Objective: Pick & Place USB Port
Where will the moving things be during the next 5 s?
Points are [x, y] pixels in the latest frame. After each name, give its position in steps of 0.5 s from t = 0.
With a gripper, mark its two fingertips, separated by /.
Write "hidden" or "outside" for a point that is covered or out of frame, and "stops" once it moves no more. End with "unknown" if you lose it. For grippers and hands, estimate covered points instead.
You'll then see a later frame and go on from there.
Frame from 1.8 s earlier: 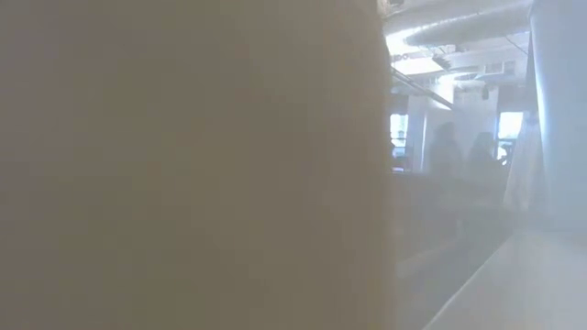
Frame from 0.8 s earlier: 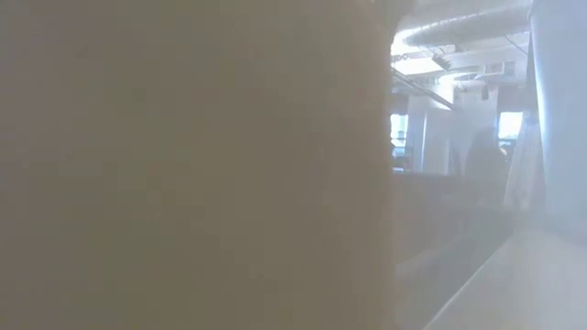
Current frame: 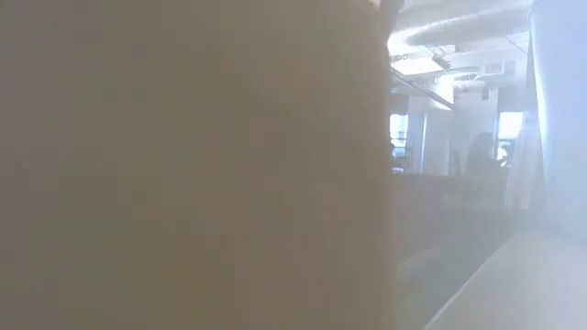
white plastic bin: [293, 165] [293, 165] [293, 165] [293, 165] [293, 165] [293, 165] [293, 165] [293, 165] [290, 165] [284, 164] [278, 163]

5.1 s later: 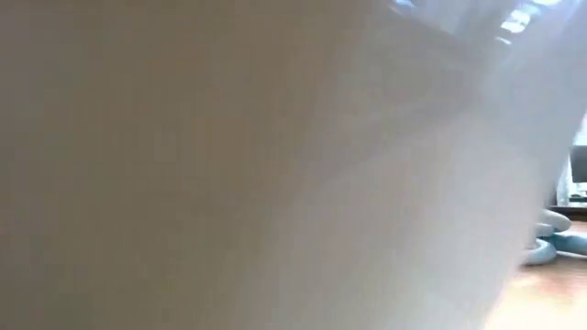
white plastic bin: [277, 163] [268, 165] [268, 165] [268, 165] [268, 165] [268, 165] [268, 165] [268, 165] [257, 165] [197, 164] [123, 158]

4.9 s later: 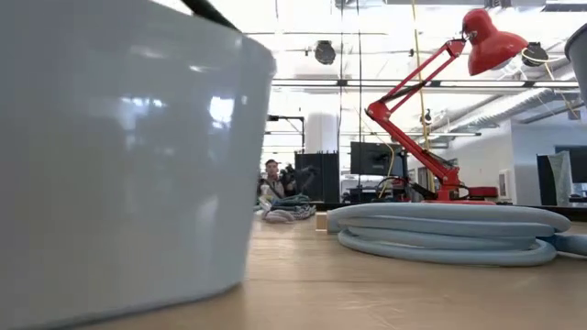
white plastic bin: [127, 158] [107, 162] [99, 163] [93, 160] [78, 158] [47, 169] [41, 171] stops
left gripper: [240, 53]/[253, 48] [134, 84]/[147, 79] [69, 91]/[82, 88] outside outside outside [110, 121]/[119, 119] [238, 129]/[243, 129] [263, 132]/[268, 133] [272, 150]/[276, 150] [274, 172]/[279, 171]

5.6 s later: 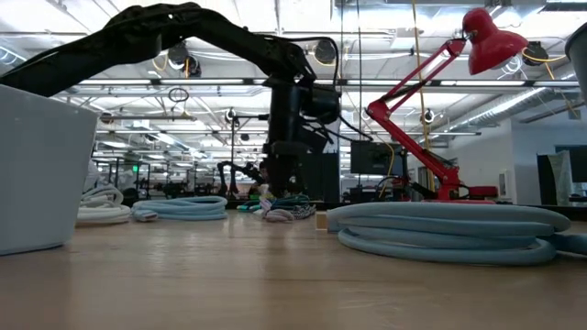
teal braided cable: [279, 204] [279, 204] [271, 177] [262, 144] [259, 189] [233, 202] [233, 202] [233, 202] [233, 201] [237, 179] [203, 61]
left gripper: [277, 199]/[283, 196] [282, 205]/[286, 203] [275, 163]/[279, 161] [263, 108]/[268, 107] [237, 33]/[242, 32] [227, 66]/[233, 64] [239, 183]/[246, 183] [233, 202]/[240, 203] [221, 211]/[226, 209] [227, 191]/[232, 189] outside

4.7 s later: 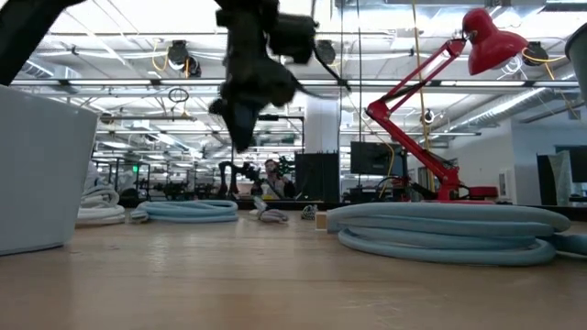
teal braided cable: [244, 139] [176, 9] hidden hidden hidden hidden hidden hidden hidden hidden hidden
light blue coiled cable: [451, 234] [451, 234] [451, 234] [451, 234] [451, 234] [451, 234] [451, 234] [451, 234] [447, 232] [488, 155] [529, 78]
right gripper: outside outside outside outside outside [410, 7]/[415, 6] [398, 130]/[404, 129] [427, 213]/[433, 207] [448, 240]/[455, 235] outside outside

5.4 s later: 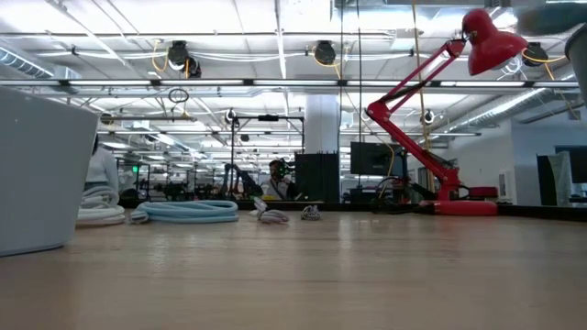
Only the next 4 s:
black-and-white braided cable: [311, 213] [311, 213] [311, 213] [311, 213] [311, 213] [311, 213] [311, 213] [309, 212] [307, 195]
left gripper: outside outside outside outside [286, 105]/[300, 95] [325, 163]/[338, 157] [307, 192]/[330, 188] [300, 201]/[323, 199] [299, 197]/[318, 196]

